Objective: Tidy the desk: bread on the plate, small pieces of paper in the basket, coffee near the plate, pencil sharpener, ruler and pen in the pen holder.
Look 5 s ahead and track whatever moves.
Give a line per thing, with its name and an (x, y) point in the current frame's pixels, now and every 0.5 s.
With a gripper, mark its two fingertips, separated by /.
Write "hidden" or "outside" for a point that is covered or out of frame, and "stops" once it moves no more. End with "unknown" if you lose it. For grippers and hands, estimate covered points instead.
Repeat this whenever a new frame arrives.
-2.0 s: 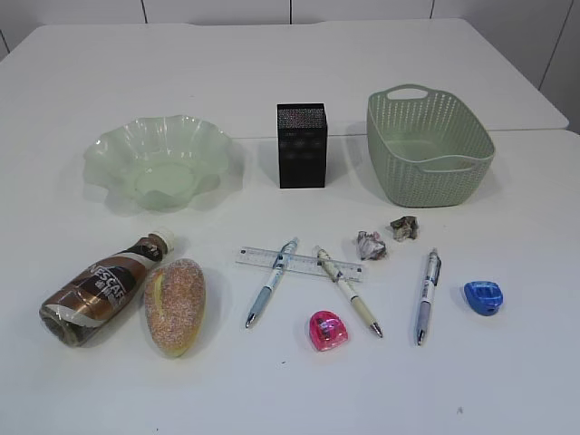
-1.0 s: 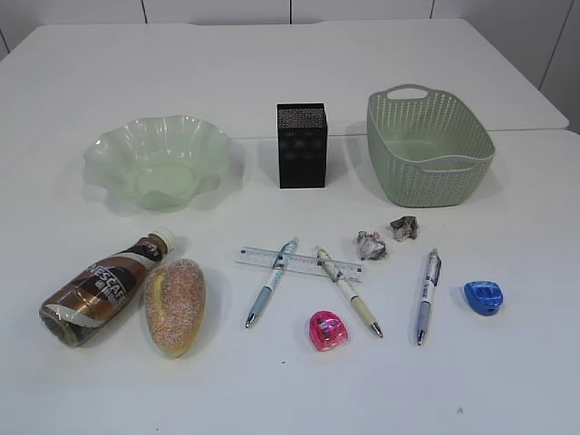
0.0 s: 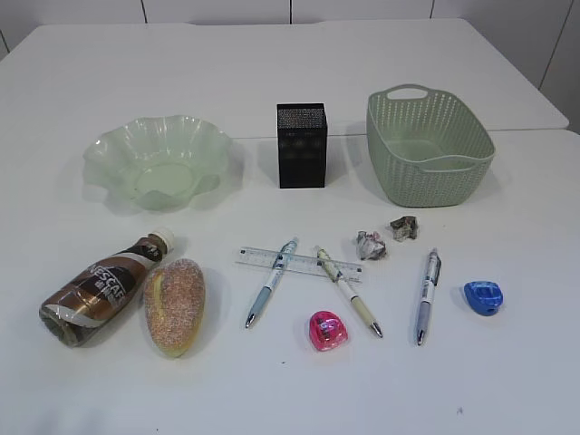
robot's left gripper: outside outside outside outside/(12, 171) (91, 223)/(116, 223) (128, 256)/(154, 254) (125, 284)/(156, 282) (131, 303)/(179, 297) (144, 331)/(192, 329) (145, 323)/(198, 319) (152, 323)/(202, 318)

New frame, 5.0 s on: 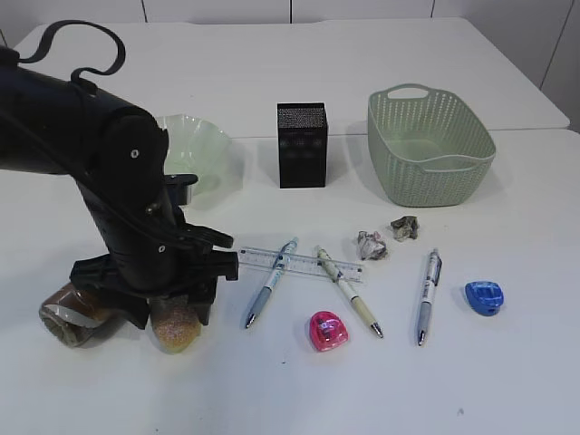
sugared bread roll: (176, 304) (177, 304) (180, 305) (159, 316) (145, 258) (120, 178) (115, 146) (124, 142) (133, 139) (148, 140) (150, 154)
robot's left gripper: (153, 321)/(203, 315) (152, 326)/(200, 322) (167, 323)/(191, 321) (139, 338)/(164, 337) (127, 273)/(153, 271) (93, 192)/(120, 193) (58, 115)/(86, 115) (103, 136)/(126, 137) (111, 151)/(131, 151) (132, 153)/(150, 152) (133, 173)/(150, 172)

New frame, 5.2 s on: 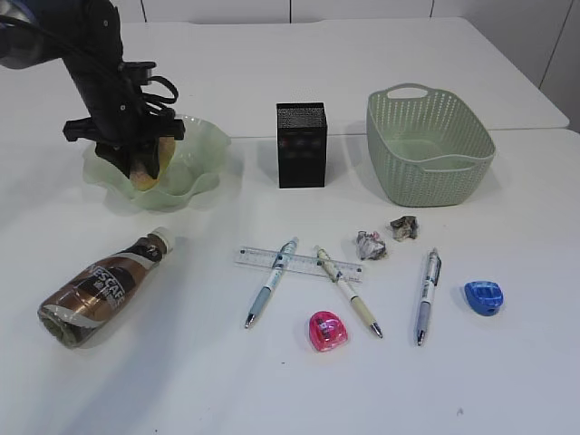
robot's left gripper: (134, 170)/(151, 170) (131, 170)/(155, 169) (121, 170)/(163, 169) (115, 165)/(160, 165) (104, 106)/(151, 106) (101, 96)/(149, 98) (17, 123)/(73, 128) outside outside outside outside

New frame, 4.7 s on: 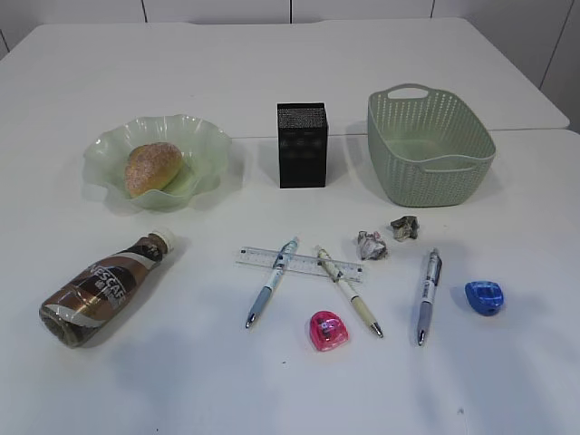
robot's left gripper: outside outside outside outside outside outside/(14, 287) stops
robot's right gripper: outside (538, 188)/(578, 193) (459, 168)/(494, 170) (426, 187)/(458, 184) (414, 201)/(443, 197) (394, 219)/(421, 213) (389, 217)/(416, 211) (394, 236)/(421, 230) (390, 229)/(416, 222) (390, 223)/(416, 216) (388, 228)/(414, 221)

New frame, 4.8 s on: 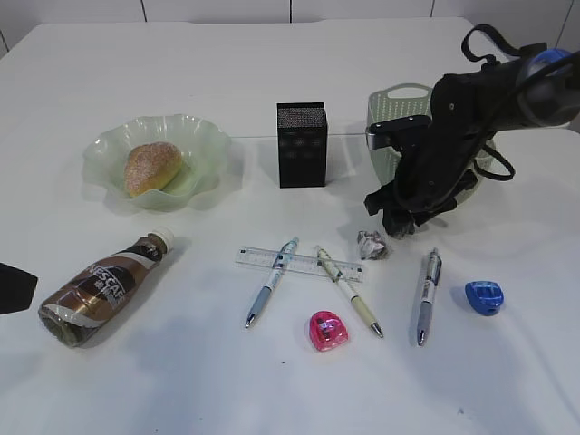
dark crumpled paper ball: (401, 227) (401, 224) (401, 221) (405, 216) (421, 149) (420, 95) hidden hidden hidden (422, 155) (434, 157)
robot's right gripper: (389, 229)/(414, 222) (394, 228)/(408, 225) (399, 226)/(402, 225) (405, 221)/(407, 220) (421, 157)/(424, 157) (423, 100)/(426, 100) (445, 79)/(447, 79) (425, 115)/(427, 115) (419, 121)/(421, 120) (418, 123)/(449, 119) (433, 107)/(468, 103)

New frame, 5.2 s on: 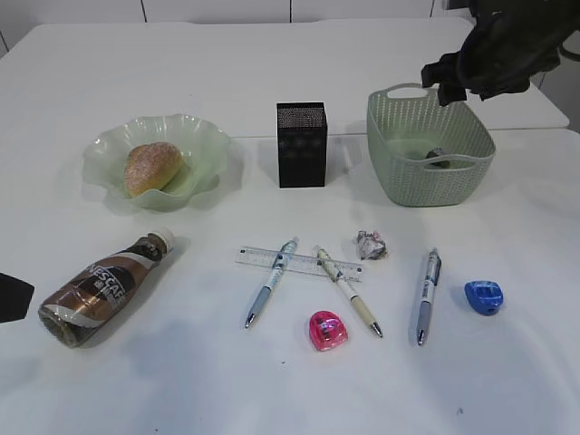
robot's right gripper: (444, 103)/(481, 98) (413, 122)/(444, 117) (383, 165)/(411, 157) (367, 216)/(393, 207) (361, 241)/(386, 232) (358, 251)/(383, 243) (368, 248)/(371, 247) (362, 181)/(365, 180) (369, 105)/(373, 104) (428, 83)/(432, 82) (430, 102)/(445, 99)

